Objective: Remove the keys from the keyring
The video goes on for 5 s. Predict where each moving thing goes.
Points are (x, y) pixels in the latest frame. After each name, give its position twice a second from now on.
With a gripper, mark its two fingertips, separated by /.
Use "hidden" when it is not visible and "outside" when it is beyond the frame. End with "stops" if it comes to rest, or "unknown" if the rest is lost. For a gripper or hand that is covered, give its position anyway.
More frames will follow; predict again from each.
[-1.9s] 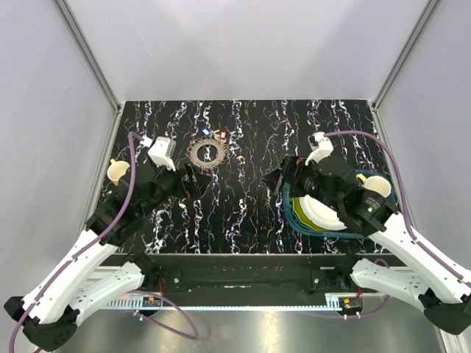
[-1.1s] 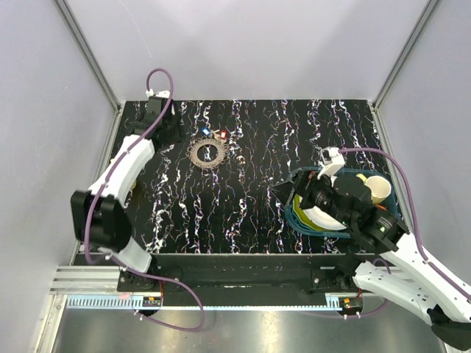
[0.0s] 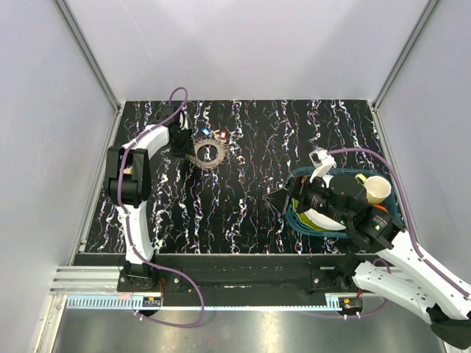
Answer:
metal disc with wire keyrings: (208, 153) (208, 153) (211, 166) (220, 173) (223, 177) (223, 180) (227, 157) (237, 176) (237, 183) (237, 182) (233, 155)
key with blue tag: (207, 132) (207, 132) (208, 145) hidden hidden hidden (214, 176) (218, 206) hidden (219, 215) (221, 187)
key with red tag: (222, 135) (222, 135) (219, 145) hidden hidden hidden (222, 182) (228, 210) hidden (229, 217) (234, 187)
robot's left gripper: (185, 157)/(195, 155) (194, 161)/(194, 161) (199, 168)/(199, 168) (207, 178)/(207, 178) (209, 181)/(210, 181) (202, 171)/(214, 167) (180, 144)/(194, 149) (210, 164)/(215, 181) (228, 192)/(228, 193) (230, 190)/(230, 191) (229, 170)/(229, 170)
robot's right gripper: (265, 196)/(284, 190) (268, 193)/(286, 188) (249, 183)/(269, 172) (231, 191)/(244, 169) (226, 196)/(232, 176) (227, 183)/(228, 182) (230, 167)/(231, 165) (240, 185)/(240, 184) (237, 194)/(237, 192) (248, 189)/(255, 168) (267, 194)/(278, 173)

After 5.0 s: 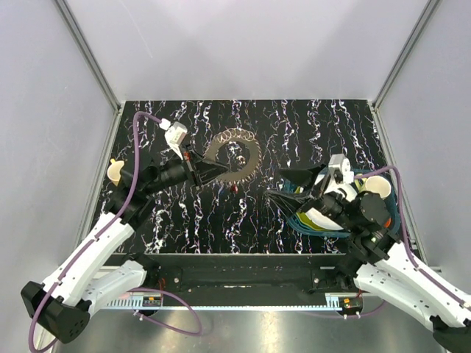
metal disc with wire keyrings: (233, 155) (222, 143) (218, 141) (216, 143) (216, 143) (216, 143) (215, 142) (215, 142) (214, 143) (211, 146) (213, 157)
key with blue tag: (222, 187) (221, 179) (215, 182) (212, 183) (211, 184) (210, 183) (214, 182) (212, 183) (216, 183) (213, 186) (214, 192)
key with red tag: (234, 188) (232, 179) (227, 180) (224, 181) (224, 180) (224, 179) (224, 179) (225, 177) (225, 176) (227, 176) (233, 175)
robot's left gripper: (228, 167)/(229, 168) (218, 152)/(219, 152) (218, 153)/(218, 153) (214, 155)/(215, 155) (215, 156)/(216, 156) (215, 156)/(216, 156) (215, 155)/(215, 155) (215, 155)/(215, 155) (214, 155)/(215, 155) (210, 158)/(211, 158) (208, 165)/(210, 165)
robot's right gripper: (265, 190)/(276, 170) (241, 178)/(249, 164) (225, 176)/(231, 163) (221, 173)/(225, 165) (225, 177)/(229, 170) (226, 176)/(229, 170) (225, 177)/(228, 172) (221, 181)/(227, 173) (217, 177)/(224, 167) (226, 173)/(226, 173) (230, 175)/(230, 175)

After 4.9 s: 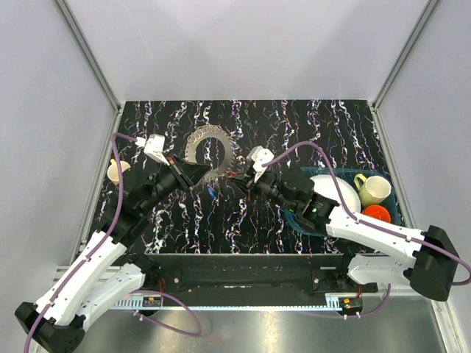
metal disc with wire keyrings: (210, 152) (224, 174) (237, 195) (234, 201) (245, 218) (246, 213) (240, 213) (243, 213) stops
key with blue tag: (211, 191) (222, 193) (232, 195) (234, 202) (248, 215) (250, 217) (247, 221) stops
key with red tag: (232, 175) (237, 176) (242, 177) (245, 186) (250, 199) (250, 196) stops
robot's left gripper: (208, 165)/(209, 165) (197, 169)/(205, 169) (191, 166)/(202, 171) (209, 173)/(216, 183) (221, 188)/(222, 202) (225, 196)/(224, 208) (235, 192)/(235, 204) (237, 194)/(237, 205) (242, 196)/(241, 207) (243, 200)/(242, 209) (244, 198)/(244, 205)
robot's right gripper: (229, 175)/(229, 175) (234, 172)/(234, 172) (236, 171)/(236, 171) (240, 187)/(240, 187) (246, 197)/(246, 197) (243, 194)/(243, 194) stops

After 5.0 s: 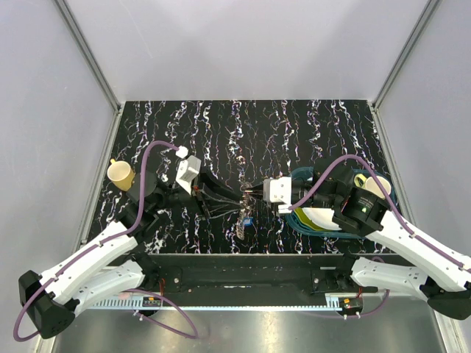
metal disc with wire keyrings: (243, 211) (242, 211) (242, 212) (244, 212) (242, 211) (237, 205) (233, 205) (231, 205) (232, 204) stops
key with blue tag: (248, 221) (248, 221) (248, 220) (249, 219) (248, 217) (244, 213) (239, 211) stops
key with red tag: (249, 192) (249, 191) (248, 189) (248, 188) (248, 187) (246, 187) (244, 189) (242, 188) (239, 185) (236, 182) (235, 182)
robot's left gripper: (244, 198)/(244, 205) (243, 195)/(243, 201) (242, 195)/(242, 199) (242, 194)/(242, 198) (241, 193)/(241, 193) (236, 192)/(236, 192) (231, 191)/(231, 191) stops
robot's right gripper: (242, 190)/(242, 190) (242, 189)/(242, 189) (240, 188)/(240, 188) (239, 187)/(239, 187) (239, 185)/(239, 185) (240, 187)/(240, 187) (239, 189)/(239, 189) (238, 188)/(238, 188) (233, 185)/(233, 185) stops

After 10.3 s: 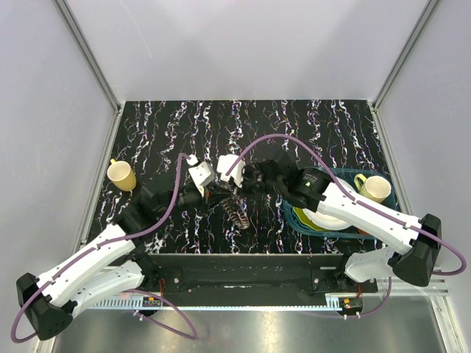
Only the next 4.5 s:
key with red tag: (232, 186) (232, 187) (232, 183) (233, 180) (237, 181) (240, 183) (241, 189) (240, 195) stops
robot's right gripper: (230, 188)/(230, 188) (229, 186)/(229, 186) (230, 181)/(230, 181) (231, 180)/(231, 180) (234, 179)/(234, 179) (238, 185)/(239, 183) (244, 193)/(247, 182) (241, 193)/(243, 188) (240, 198)/(240, 192) (238, 199)/(239, 195)

